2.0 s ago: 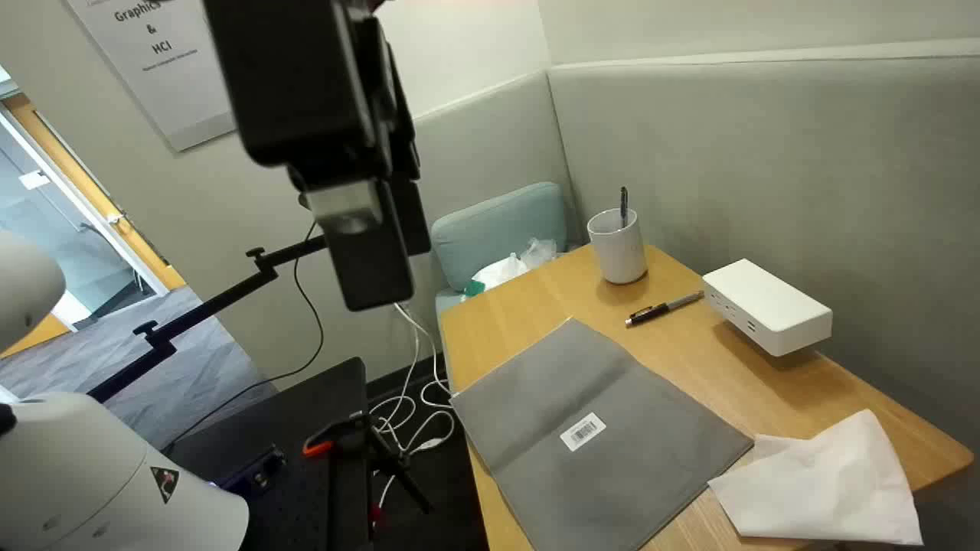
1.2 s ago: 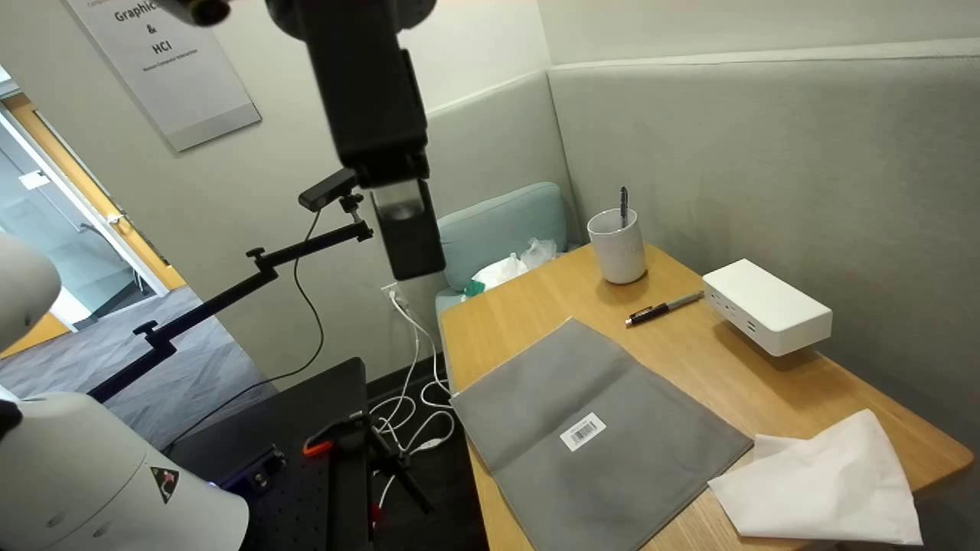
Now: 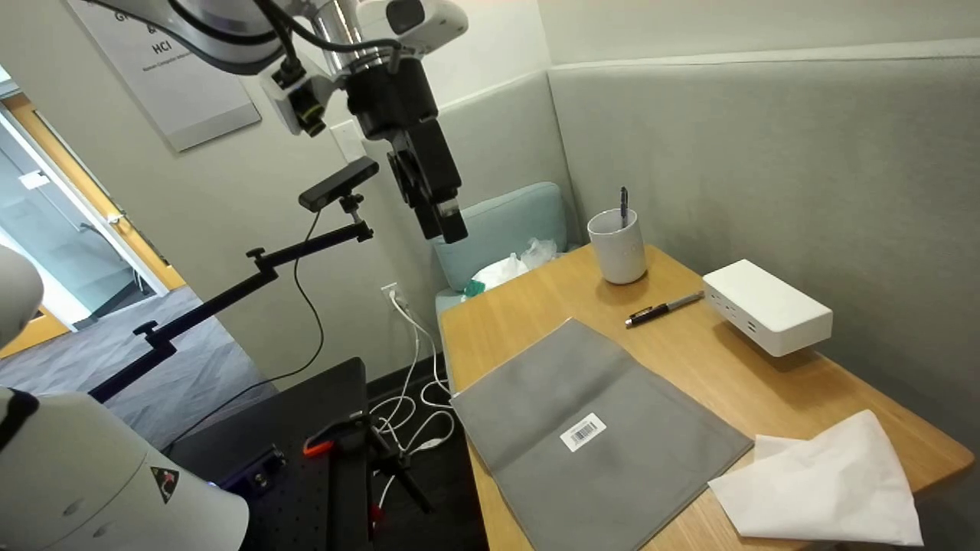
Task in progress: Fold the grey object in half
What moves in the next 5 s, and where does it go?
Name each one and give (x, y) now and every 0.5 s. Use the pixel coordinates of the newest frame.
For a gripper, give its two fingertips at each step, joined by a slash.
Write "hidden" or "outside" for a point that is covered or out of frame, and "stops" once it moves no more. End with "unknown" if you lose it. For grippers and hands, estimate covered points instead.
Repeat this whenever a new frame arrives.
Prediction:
gripper: (460, 238)/(437, 235) (471, 239)/(446, 235) (496, 265)/(466, 257) (512, 306)/(482, 290) (524, 318)/(494, 302) (523, 324)/(494, 307) (526, 338)/(497, 319) (531, 349)/(503, 331) (536, 354)/(509, 336) (541, 356)/(514, 339) (543, 357)/(517, 341)

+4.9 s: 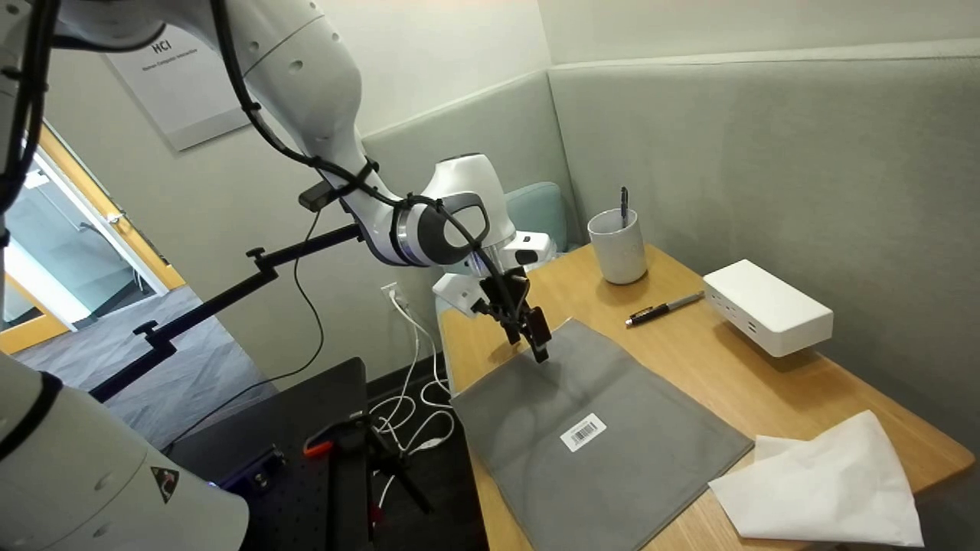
grey cloth with snowflake print: (590, 442) (590, 442) (590, 442) (592, 445) (595, 450) (596, 449) (590, 440) (578, 422) (570, 398) (565, 387) (559, 390)
gripper: (543, 357)/(517, 341) (540, 356)/(521, 345) (542, 356)/(524, 344) (543, 355)/(529, 346) (544, 354)/(541, 352) (544, 352)/(542, 351) (536, 336)/(534, 335) (523, 317)/(522, 316) (523, 294)/(521, 292) (519, 283)/(516, 281) (510, 292)/(508, 289)

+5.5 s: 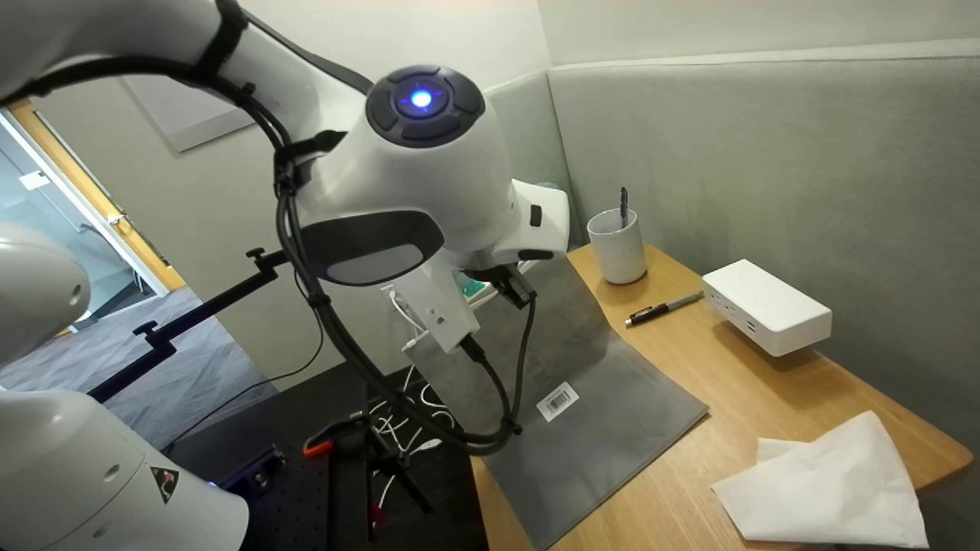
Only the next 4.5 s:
grey cloth with snowflake print: (553, 393) (549, 401) (545, 409) (543, 418) (551, 432) (557, 439) (558, 440) (563, 447) (573, 462) (576, 468)
gripper: (508, 291)/(505, 288) (495, 278)/(493, 275) (519, 286)/(517, 282) (524, 315)/(522, 311) (538, 341)/(536, 337) (562, 363)/(551, 343) (570, 378)/(544, 319) (550, 384)/(529, 314) (540, 371)/(525, 302) (532, 365)/(522, 302)

